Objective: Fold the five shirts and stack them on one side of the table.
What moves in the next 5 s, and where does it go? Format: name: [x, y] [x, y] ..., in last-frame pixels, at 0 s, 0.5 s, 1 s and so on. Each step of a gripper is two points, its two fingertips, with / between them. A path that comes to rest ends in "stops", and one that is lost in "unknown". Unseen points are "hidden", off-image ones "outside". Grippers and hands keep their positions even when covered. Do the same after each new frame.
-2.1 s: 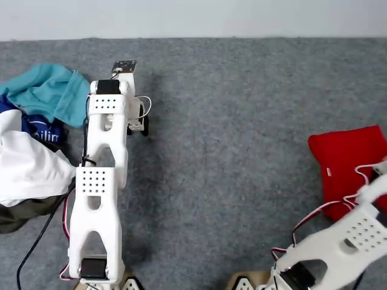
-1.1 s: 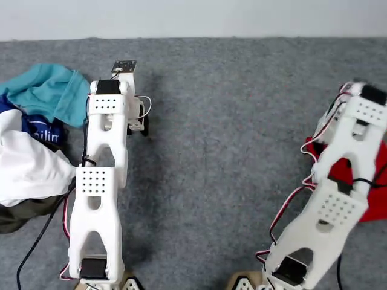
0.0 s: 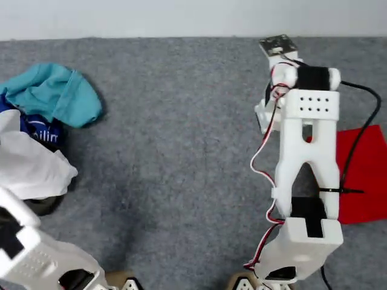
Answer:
white printed shirt: [25, 164] [31, 158] [47, 151] [86, 155] [109, 157] [110, 157] [111, 157] [114, 155] [134, 149] [186, 135] [193, 138]
left gripper: [13, 175]/[1, 182] [24, 148]/[13, 154] [68, 112]/[58, 115] [152, 145]/[143, 141] [185, 166]/[176, 160] [142, 170]/[130, 167] [99, 174]/[84, 174] [73, 177]/[58, 179] [74, 179]/[58, 180] [81, 178]/[66, 178] [111, 168]/[98, 166]
right gripper: [268, 124]/[283, 119] [255, 133]/[270, 127] [255, 134]/[269, 128] [281, 139]/[295, 137] [280, 145]/[294, 144] [239, 152]/[252, 148] [199, 159]/[209, 151] [184, 149]/[191, 144] [208, 129]/[215, 124] [259, 103]/[267, 100] [265, 107]/[274, 103]

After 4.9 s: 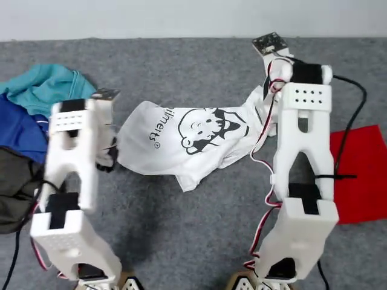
white printed shirt: [193, 138] [193, 138] [192, 137] [193, 136] [201, 132] [204, 129] [203, 124] [207, 123] [217, 135] [224, 150] [229, 156]
left gripper: [109, 172]/[97, 170] [117, 152]/[102, 150] [123, 158]/[109, 156] [126, 151]/[117, 148] [144, 128]/[135, 125] [148, 118]/[141, 115] [149, 115]/[141, 111] [149, 115]/[138, 111] [145, 117]/[129, 111] [138, 120]/[122, 114] [137, 121]/[121, 116]
right gripper: [266, 106]/[275, 103] [261, 109]/[273, 104] [261, 109]/[275, 104] [251, 127]/[264, 122] [230, 167]/[242, 162] [190, 189]/[200, 181] [173, 167]/[180, 159] [193, 142]/[199, 137] [207, 139]/[213, 133] [213, 157]/[218, 149] [253, 157]/[259, 151]

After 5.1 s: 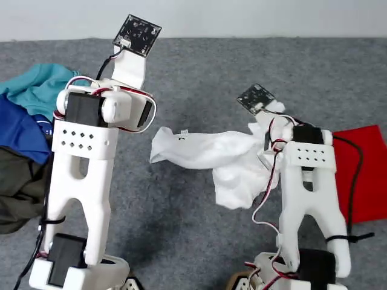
white printed shirt: [230, 157] [225, 166] [225, 166] [225, 166] [225, 166] [225, 166] [225, 166] [226, 166] [229, 163] [212, 139] [189, 136]
left gripper: [137, 121]/[120, 116] [138, 130]/[122, 126] [170, 146]/[156, 141] [206, 160]/[194, 153] [210, 162]/[197, 155] [202, 170]/[190, 162] [195, 178]/[183, 169] [195, 180]/[188, 174] [199, 152]/[192, 147] [155, 109]/[147, 105] [140, 105]/[132, 102]
right gripper: [261, 157]/[268, 151] [278, 146]/[292, 139] [282, 149]/[296, 142] [285, 153]/[299, 148] [284, 155]/[299, 150] [284, 155]/[299, 150] [284, 155]/[299, 150] [284, 155]/[299, 150] [284, 155]/[299, 150] [284, 155]/[299, 150] [226, 184]/[238, 175]

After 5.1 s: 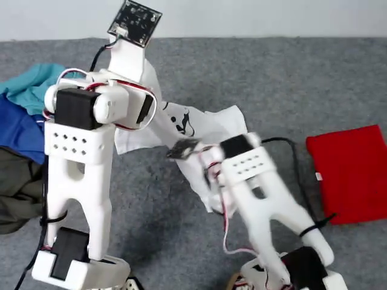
white printed shirt: [184, 137] [184, 137] [185, 138] [189, 135] [196, 132] [208, 151] [214, 163] [207, 138] [201, 136] [198, 151] [200, 166]
left gripper: [138, 106]/[130, 103] [138, 107]/[130, 104] [138, 107]/[130, 104] [138, 108]/[130, 105] [125, 100]/[114, 96] [106, 98]/[90, 94] [112, 106]/[99, 104] [124, 91]/[114, 89] [125, 94]/[116, 92] [118, 117]/[108, 115] [118, 132]/[109, 130]
right gripper: [212, 191]/[223, 181] [213, 187]/[222, 179] [214, 184]/[222, 177] [230, 152]/[237, 146] [269, 121]/[278, 113] [322, 124]/[334, 115] [325, 109]/[338, 102] [284, 64]/[294, 60] [267, 56]/[277, 52] [255, 87]/[264, 84] [246, 138]/[254, 132]

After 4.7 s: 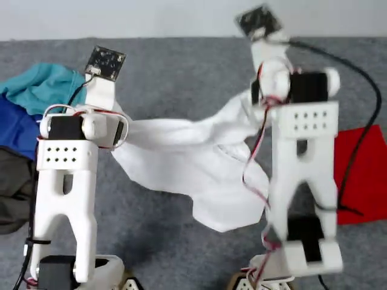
white printed shirt: [200, 158] [201, 170] [200, 168] [197, 148] [196, 141] stops
left gripper: [117, 127]/[108, 125] [119, 135]/[109, 133] [125, 131]/[116, 129] [133, 105]/[124, 104] [132, 94]/[122, 93] [131, 118]/[119, 116] [129, 149]/[116, 146] [127, 179]/[114, 176] [136, 185]/[124, 181] [140, 182]/[129, 178] [141, 181]/[130, 177]
right gripper: [250, 103]/[259, 99] [243, 161]/[251, 155] [245, 147]/[253, 141] [247, 94]/[255, 90] [241, 75]/[250, 71] [234, 108]/[244, 101] [228, 150]/[238, 141] [221, 192]/[231, 181] [216, 221]/[224, 209] [218, 226]/[225, 216] [220, 215]/[225, 208]

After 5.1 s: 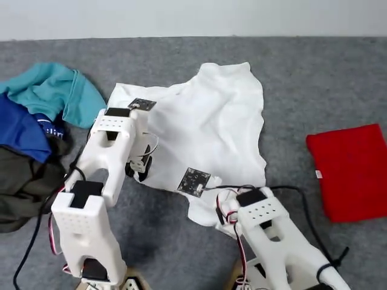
white printed shirt: [198, 140] [204, 146] [207, 143] [200, 128] [197, 121] [197, 117] stops
left gripper: [141, 181]/[130, 176] [134, 179]/[126, 175] [130, 167]/[122, 163] [132, 167]/[123, 163] [132, 167]/[123, 163] [134, 163]/[125, 158] [145, 144]/[131, 140] [150, 137]/[136, 132] [153, 132]/[139, 127] [152, 142]/[137, 136] [146, 142]/[130, 134]
right gripper: [220, 213]/[225, 206] [225, 209]/[229, 201] [227, 206]/[231, 198] [229, 148]/[235, 142] [229, 100]/[236, 95] [228, 84]/[234, 80] [229, 79]/[236, 76] [229, 79]/[236, 75] [231, 80]/[238, 76] [232, 83]/[239, 79] [232, 86]/[239, 82]

